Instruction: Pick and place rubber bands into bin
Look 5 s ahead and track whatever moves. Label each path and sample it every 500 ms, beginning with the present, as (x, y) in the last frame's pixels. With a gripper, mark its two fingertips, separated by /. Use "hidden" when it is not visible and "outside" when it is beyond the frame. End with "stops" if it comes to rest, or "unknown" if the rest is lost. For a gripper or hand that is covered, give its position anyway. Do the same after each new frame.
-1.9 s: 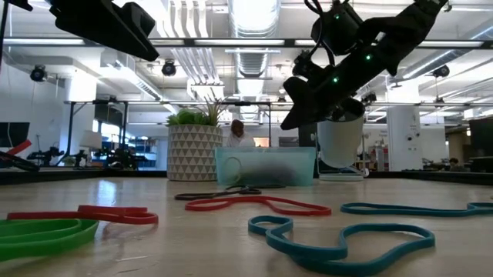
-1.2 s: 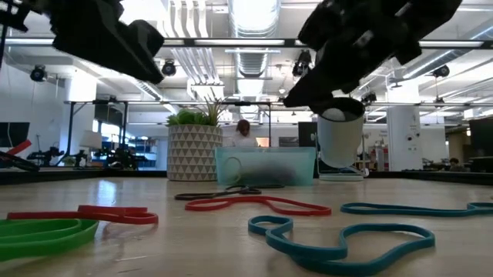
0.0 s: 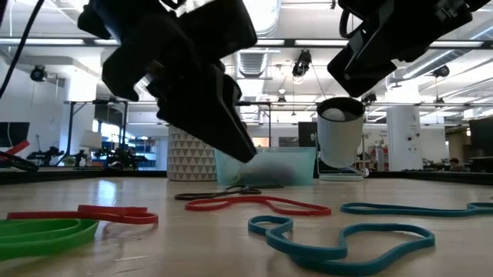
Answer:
red rubber band: (258, 205) (258, 205) (259, 204) (255, 205) (251, 192) (250, 164) (249, 137) (254, 144) (258, 152) hidden hidden
robot's left gripper: (252, 156)/(248, 157) (251, 179)/(249, 180) (248, 202)/(246, 205) (236, 213)/(235, 214) (225, 211)/(225, 211) (226, 148)/(226, 148) (246, 108)/(246, 108) (252, 99)/(252, 99) (253, 116)/(253, 116) (248, 118)/(251, 118) (220, 91)/(219, 90)
robot's right gripper: (359, 65)/(350, 73) (365, 67)/(357, 76) (368, 65)/(359, 73) (377, 61)/(368, 69) (399, 52)/(388, 62) (401, 51)/(390, 61) (395, 53)/(385, 63) (395, 51)/(385, 61) (397, 53)/(387, 61) (398, 55)/(388, 63) (375, 81)/(367, 88)

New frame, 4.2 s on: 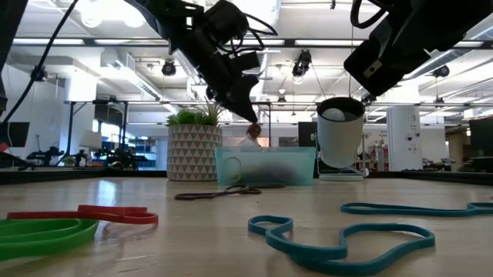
dark brown rubber band: (210, 194) (210, 194) (210, 194) (210, 194) (210, 194) (210, 194) (210, 195) (217, 184) (231, 154) (246, 124) (254, 106)
robot's left gripper: (252, 119)/(252, 120) (244, 114)/(246, 114) (201, 75)/(198, 73) outside outside outside outside outside outside outside outside
robot's right gripper: (397, 52)/(387, 61) (393, 63)/(384, 71) (334, 77)/(327, 83) (237, 128)/(235, 130) (237, 175)/(232, 171) (236, 195)/(231, 192) (249, 215)/(249, 215) (236, 154)/(236, 154) (236, 55)/(236, 55) (248, 45)/(248, 45) (259, 84)/(259, 84)

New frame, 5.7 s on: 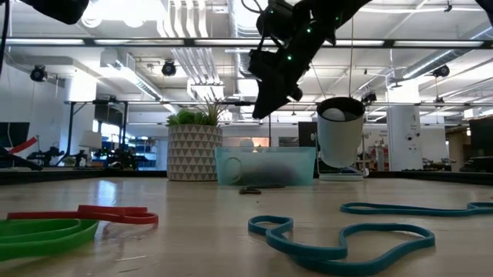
robot's left gripper: outside outside outside (30, 16)/outside (31, 9)/outside (31, 6)/outside (31, 13)/outside outside (124, 54)/(113, 56) (134, 55)/(129, 60) (127, 57)/(122, 63)
robot's right gripper: (254, 116)/(258, 117) (257, 117)/(256, 122) (248, 122)/(247, 125) (350, 183)/(345, 185) (359, 184)/(354, 184) (362, 227)/(356, 225) (370, 176)/(365, 176) (397, 199)/(385, 199) (394, 201)/(383, 202) (375, 203)/(366, 202) (374, 203)/(367, 203)

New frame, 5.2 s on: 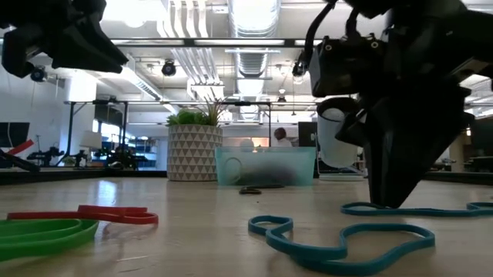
teal rubber band: (419, 210) (422, 211) (422, 211) (422, 211) (416, 208) (374, 187) (289, 141) (251, 119) (253, 135) hidden hidden
robot's left gripper: (127, 60)/(123, 66) (128, 80)/(123, 86) (129, 97)/(124, 104) (129, 97)/(125, 103) (129, 98)/(124, 104) (129, 98)/(124, 104) (129, 98)/(124, 104) (130, 97)/(125, 101) (127, 100)/(121, 104) (127, 100)/(121, 104) (89, 59)/(66, 53)
robot's right gripper: (388, 205)/(379, 206) (405, 231)/(393, 228) (424, 243)/(409, 238) (420, 248)/(412, 244) (390, 235)/(390, 235) (319, 159)/(319, 158) (269, 81)/(269, 81) (248, 69)/(248, 69) (259, 97)/(259, 96) (259, 119)/(262, 119) (275, 104)/(276, 106)

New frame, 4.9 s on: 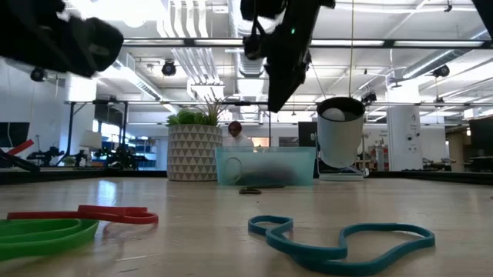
red rubber band: (86, 215) (86, 215) (86, 215) (85, 215) (104, 208) (153, 192) (202, 176) (232, 172) (232, 187) (232, 193) (232, 193)
green rubber band: (43, 238) (43, 238) (43, 237) (43, 236) (44, 234) (47, 231) (51, 227) stops
robot's left gripper: (96, 77)/(77, 73) (67, 138)/(34, 138) (60, 177)/(14, 184) (49, 210)/outside (55, 225)/(28, 229) (124, 177)/(122, 178) (208, 101)/(207, 102) (254, 59)/(254, 59) (203, 128)/(203, 128) (194, 189)/(187, 191) (211, 182)/(202, 183)
robot's right gripper: (271, 111)/(274, 112) (322, 66)/(314, 73) outside/(386, 1) outside outside outside outside outside outside/(432, 0) outside (433, 8)/(422, 12)

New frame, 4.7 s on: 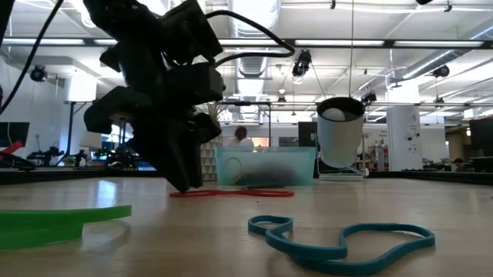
red rubber band: (232, 193) (232, 193) (231, 193) (230, 193) (230, 193) (229, 193) (228, 193) (227, 192) (227, 183) (235, 147) (237, 110)
robot's left gripper: (197, 187)/(187, 188) (210, 195)/(202, 195) (207, 193)/(198, 192) (201, 193)/(192, 191) (201, 204)/(192, 202) (195, 210)/(185, 212) (189, 212)/(186, 213) (194, 198)/(194, 198) (196, 174)/(196, 174) (226, 118)/(226, 118) (248, 63)/(248, 63)
robot's right gripper: outside (432, 8)/(422, 11) (432, 7)/(421, 11) (428, 5)/(417, 9) (427, 6)/(417, 10) (427, 8)/(417, 11) (427, 7)/(417, 11) (427, 8)/(417, 11) (428, 21)/(418, 23) (429, 38)/(419, 39) (422, 38)/(414, 39)

